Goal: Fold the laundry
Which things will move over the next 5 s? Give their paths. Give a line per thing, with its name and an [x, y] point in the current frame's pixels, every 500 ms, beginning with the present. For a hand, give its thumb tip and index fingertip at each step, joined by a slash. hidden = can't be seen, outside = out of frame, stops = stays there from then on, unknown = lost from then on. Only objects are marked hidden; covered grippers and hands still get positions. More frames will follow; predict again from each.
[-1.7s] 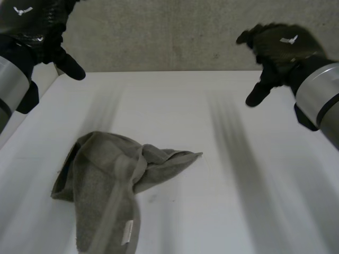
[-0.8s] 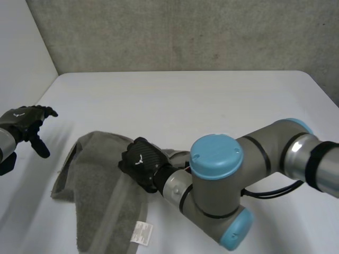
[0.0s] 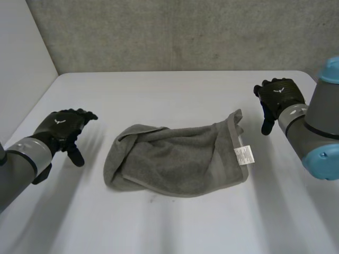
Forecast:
gray towel: [177, 159] [177, 159] [172, 157] [159, 153] [149, 141] [157, 129] [182, 141] [186, 155] [167, 158] [178, 144] [189, 131]
left robot hand: [81, 164]/[96, 118] [108, 153]/[122, 112] [121, 134]/[134, 98] [114, 102]/[126, 73] [105, 66]/[115, 43] [101, 64]/[109, 43] [114, 110]/[124, 91] [119, 129]/[131, 110] [109, 121]/[119, 103] [115, 134]/[125, 118] [122, 148]/[130, 132]
right robot hand: [265, 132]/[256, 91] [257, 157]/[242, 114] [239, 168]/[220, 124] [208, 156]/[188, 116] [188, 134]/[172, 105] [202, 131]/[189, 114] [229, 154]/[211, 126] [218, 149]/[199, 112] [175, 155]/[160, 135] [197, 153]/[185, 135] [219, 151]/[209, 135]

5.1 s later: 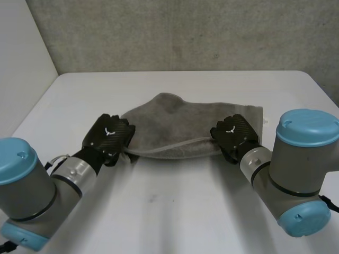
gray towel: [191, 129] [179, 135] [200, 131] [217, 127] [217, 125] [211, 125] [183, 151] [174, 74] [179, 86] [183, 132] [182, 133]
left robot hand: [123, 151]/[131, 135] [119, 173]/[142, 132] [133, 171]/[150, 132] [147, 173]/[159, 135] [151, 177]/[160, 142] [117, 142]/[120, 125] [90, 141]/[101, 123] [87, 64]/[92, 52] [98, 91]/[104, 79] [108, 148]/[116, 133] [99, 149]/[108, 133]
right robot hand: [224, 151]/[213, 135] [227, 139]/[217, 121] [237, 107]/[228, 89] [245, 80]/[236, 64] [248, 75]/[240, 61] [260, 92]/[254, 76] [255, 150]/[241, 134] [259, 74]/[251, 59] [248, 103]/[238, 87] [250, 160]/[242, 146] [269, 163]/[263, 148]

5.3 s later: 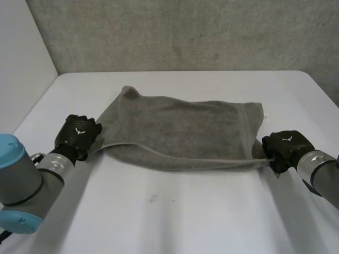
gray towel: [181, 133] [181, 133] [181, 132] [178, 117] [173, 65] [168, 37] [166, 126] [173, 159] [174, 152] [174, 151] [179, 151]
left robot hand: [90, 151]/[100, 131] [90, 145]/[97, 129] [90, 140]/[95, 126] [50, 94]/[60, 78] outside outside [66, 137]/[74, 120] [70, 158]/[82, 141] [88, 126]/[102, 102] [88, 130]/[104, 88] [90, 133]/[103, 84]
right robot hand: [272, 165]/[265, 149] [272, 165]/[265, 149] [272, 165]/[265, 149] [312, 111]/[296, 95] outside outside [261, 141]/[246, 125] [277, 160]/[261, 146] [262, 129]/[249, 106] [272, 154]/[255, 121] [287, 170]/[274, 144]

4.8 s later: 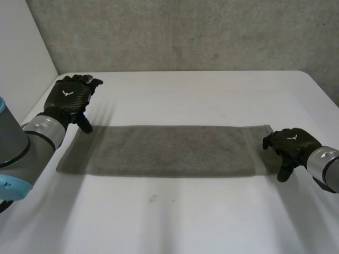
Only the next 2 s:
gray towel: [174, 151] [188, 152] [206, 158] [179, 162] [177, 163]
left robot hand: [89, 131]/[102, 83] [92, 135]/[105, 87] [91, 136]/[104, 86] [97, 140]/[110, 90] [117, 147]/[135, 95]
right robot hand: [281, 179]/[265, 146] [296, 158]/[288, 141] [241, 115]/[222, 89] [143, 183]/[126, 164] [196, 165]/[173, 122]

